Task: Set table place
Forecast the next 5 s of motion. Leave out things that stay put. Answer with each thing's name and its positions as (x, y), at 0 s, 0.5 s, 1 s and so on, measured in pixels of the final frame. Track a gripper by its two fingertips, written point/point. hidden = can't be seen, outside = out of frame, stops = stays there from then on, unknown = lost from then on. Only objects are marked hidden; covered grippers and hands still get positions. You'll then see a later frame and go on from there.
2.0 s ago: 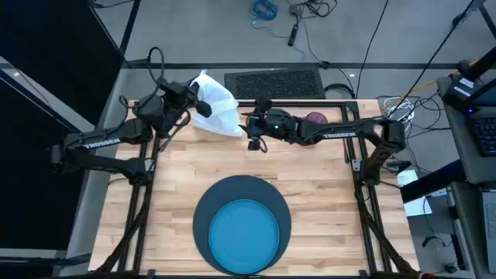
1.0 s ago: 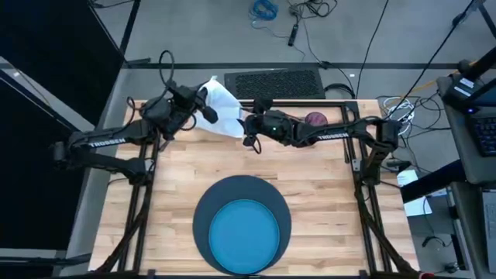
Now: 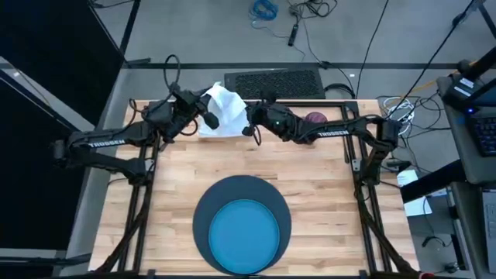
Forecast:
white paper napkin: (222, 112) (229, 121) (231, 134) (232, 134) (233, 132) (236, 130) (238, 129) (237, 129) (236, 130) (235, 134) (235, 137)
left gripper: (212, 88)/(213, 90) (213, 105)/(214, 107) (213, 124)/(214, 126) (208, 124)/(209, 126) (204, 116)/(205, 119) (214, 115)/(216, 118) (221, 115)/(221, 118) (220, 117)/(221, 119) (219, 120)/(220, 123) (218, 128)/(219, 131) (217, 136)/(218, 138)
right gripper: (246, 108)/(245, 110) (251, 110)/(250, 113) (247, 123)/(247, 126) (251, 119)/(250, 121) (246, 112)/(245, 115) (248, 110)/(247, 112) (249, 109)/(248, 112) (249, 111)/(249, 113) (250, 115)/(249, 117) (250, 126)/(249, 129) (250, 135)/(250, 137)

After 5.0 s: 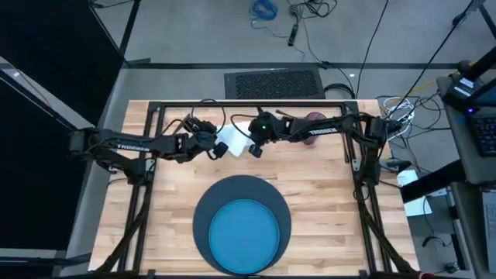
right gripper: (250, 135)/(250, 137) (253, 138)/(251, 141) (257, 138)/(249, 146) (257, 139)/(246, 149) (248, 157)/(234, 161) (246, 157)/(233, 160) (245, 154)/(233, 157) (240, 156)/(237, 158) (239, 156)/(238, 158) (243, 153)/(242, 155) (248, 151)/(246, 153)

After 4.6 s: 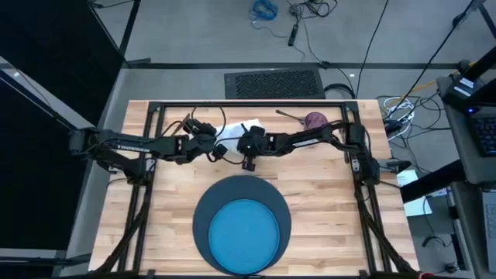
left gripper: (217, 139)/(218, 141) (218, 141)/(222, 146) (219, 143)/(226, 151) (219, 145)/(230, 157) (218, 138)/(230, 150) stops
right gripper: (244, 153)/(243, 154) (249, 151)/(247, 153) (253, 150)/(251, 151) (257, 148)/(256, 150) (260, 149)/(254, 154) (261, 150)/(250, 157) (260, 154)/(246, 162) (256, 156)/(244, 162) (253, 158)/(249, 160) (253, 158)/(251, 160) (256, 153)/(255, 154)

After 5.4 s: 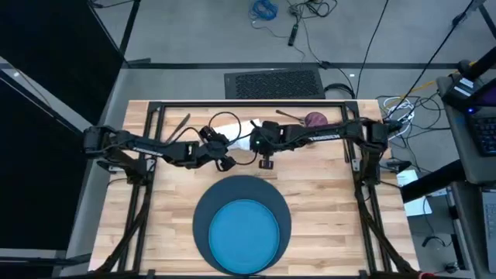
white paper napkin: (240, 136) (240, 140) (242, 145) (244, 147) (245, 145) stops
left gripper: (221, 143)/(231, 154) (220, 149)/(231, 160) (219, 155)/(230, 167) (221, 157)/(230, 170) (223, 151)/(233, 163) (224, 144)/(235, 155) (226, 146)/(235, 156) (228, 147)/(232, 152) (228, 148)/(231, 151) (228, 146)/(230, 148) (223, 143)/(225, 145)
right gripper: (260, 147)/(259, 149) (264, 147)/(262, 149) (267, 151)/(265, 153) (267, 148)/(266, 150) (264, 138)/(263, 139) (261, 128)/(259, 130) (258, 129)/(257, 130) (258, 127)/(257, 129) (258, 127)/(257, 129) (259, 129)/(258, 131) (262, 131)/(261, 133)

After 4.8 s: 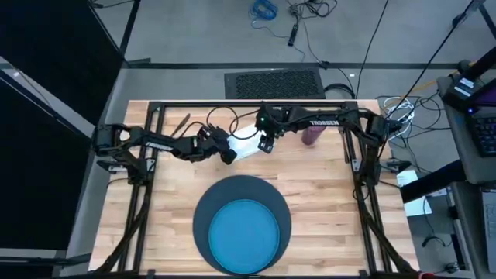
left gripper: (227, 143)/(229, 146) (219, 142)/(221, 145) (219, 145)/(220, 147) (219, 146)/(221, 149) (219, 146)/(221, 148) (220, 146)/(221, 148) (220, 147)/(221, 149) stops
right gripper: (261, 132)/(260, 133) (263, 132)/(261, 133) (261, 137)/(259, 139) (259, 143)/(256, 145) (257, 143)/(249, 147) (253, 141)/(242, 146) (248, 137)/(235, 142) (252, 140)/(239, 145) (257, 144)/(243, 148) (257, 144)/(245, 149) (258, 146)/(248, 151)

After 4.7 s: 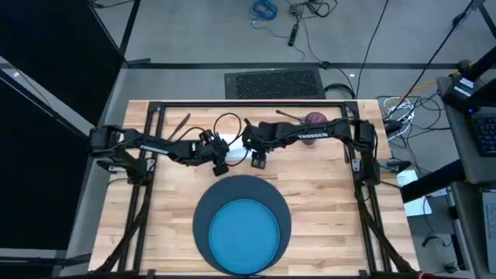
white paper napkin: (240, 146) (240, 146) (240, 146) (239, 148) (237, 154) (239, 157) (240, 158) (228, 152) (219, 158) stops
left gripper: (222, 150)/(223, 152) (222, 150)/(223, 152) (222, 150)/(223, 152) (221, 150)/(223, 153) (220, 152)/(221, 155) (221, 154)/(222, 156) (222, 155)/(223, 158) (211, 149)/(213, 151) (200, 156)/(204, 158) (206, 150)/(215, 159) (209, 149)/(221, 160)
right gripper: (259, 145)/(246, 150) (257, 147)/(249, 151) (255, 149)/(251, 152) (255, 151)/(254, 153) (251, 158)/(250, 159) (259, 155)/(252, 158) (269, 149)/(257, 153) (271, 147)/(258, 151) stops

